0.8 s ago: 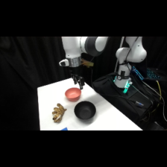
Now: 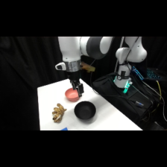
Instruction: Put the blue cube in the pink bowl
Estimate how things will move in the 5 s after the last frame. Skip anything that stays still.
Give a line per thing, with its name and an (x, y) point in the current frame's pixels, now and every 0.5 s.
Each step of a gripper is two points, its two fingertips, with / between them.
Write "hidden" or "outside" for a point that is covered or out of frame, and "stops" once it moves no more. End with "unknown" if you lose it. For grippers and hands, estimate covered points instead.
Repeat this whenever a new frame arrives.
blue cube: (65, 132) (65, 132) (65, 132) (65, 132) (65, 132) (65, 132) (65, 132) (67, 132) (67, 127) (69, 114) (73, 102)
gripper: (74, 89)/(80, 96) (67, 100)/(72, 110) (60, 110)/(64, 122) (59, 121)/(62, 136) (58, 126)/(60, 141) (60, 127)/(62, 142) (62, 130)/(63, 142) (64, 133)/(64, 143) (64, 126)/(65, 136) (67, 112)/(67, 121) (71, 100)/(72, 106)

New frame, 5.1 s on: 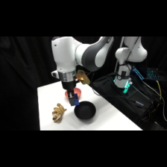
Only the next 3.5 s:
blue cube: (74, 100) (74, 90) (74, 89) (73, 89) (73, 89) (73, 93) (74, 94) (74, 94)
gripper: (72, 99)/(73, 105) (72, 90)/(73, 94) (72, 85)/(71, 88) (71, 84)/(70, 87) (72, 88)/(71, 91) (73, 89)/(71, 93) (71, 85)/(68, 90) (70, 78)/(67, 83)

